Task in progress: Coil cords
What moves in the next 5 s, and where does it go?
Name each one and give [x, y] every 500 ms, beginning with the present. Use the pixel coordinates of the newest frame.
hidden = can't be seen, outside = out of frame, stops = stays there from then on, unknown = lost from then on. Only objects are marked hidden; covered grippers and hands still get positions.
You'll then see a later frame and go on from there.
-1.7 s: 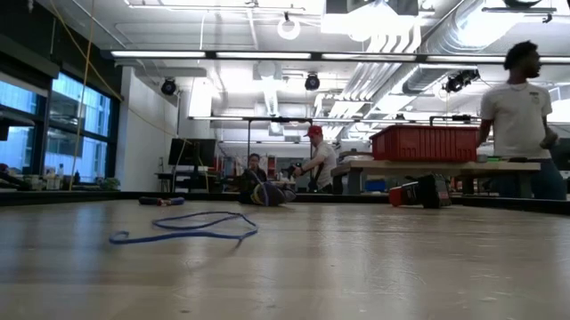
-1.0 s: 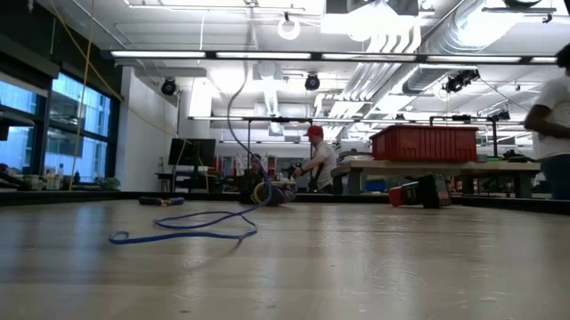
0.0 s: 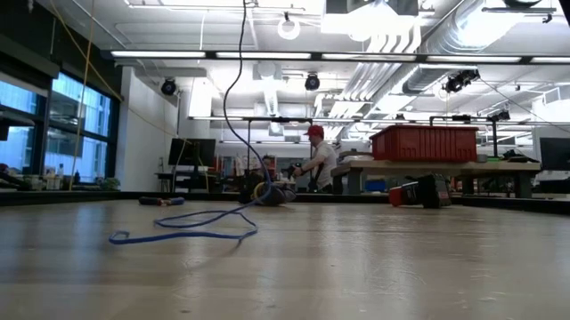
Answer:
blue cord: [223, 191] [213, 199] [199, 199] [181, 192] [164, 185] [178, 190] [184, 189] [198, 184] [205, 181] [211, 178] [219, 174]

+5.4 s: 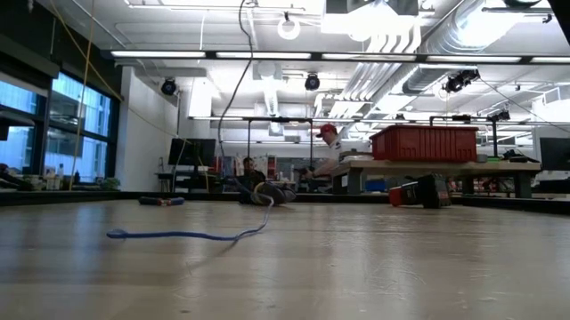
blue cord: [223, 176] [222, 173] [227, 173] [226, 173] [229, 172] [232, 172] [235, 172] [212, 176] [201, 169] [201, 167] [188, 165]

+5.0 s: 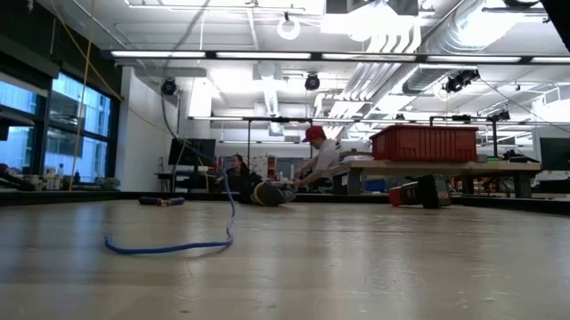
blue cord: [188, 165] [198, 166] [216, 166] [222, 164] [228, 162] [235, 157] [235, 156] [206, 160] [174, 161] [163, 154] [170, 147]

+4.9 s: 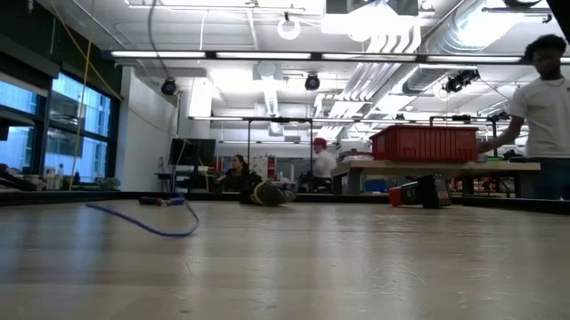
blue cord: [166, 149] [185, 138] [201, 138] [210, 135] [218, 132] [227, 129] [240, 127] [251, 127] [280, 124] [252, 125] [271, 120]

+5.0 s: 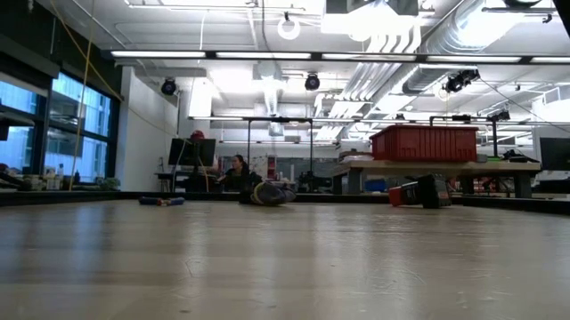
blue cord: [271, 120] [292, 120] [252, 123] [289, 120] [222, 114] [180, 95] [206, 90] [238, 95] [253, 99] [221, 98] [198, 94]

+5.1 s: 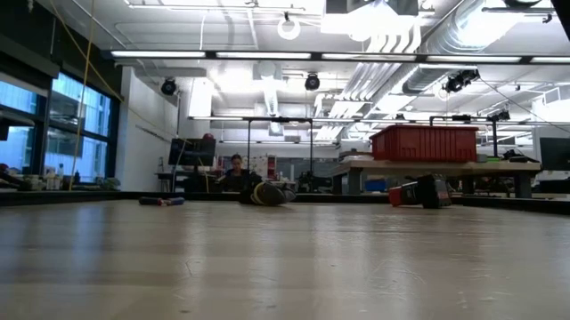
blue cord: [194, 93] [208, 95] [223, 97] [245, 100] [250, 101] [218, 93] [247, 84] [78, 26] [235, 82] [96, 182] [194, 133]

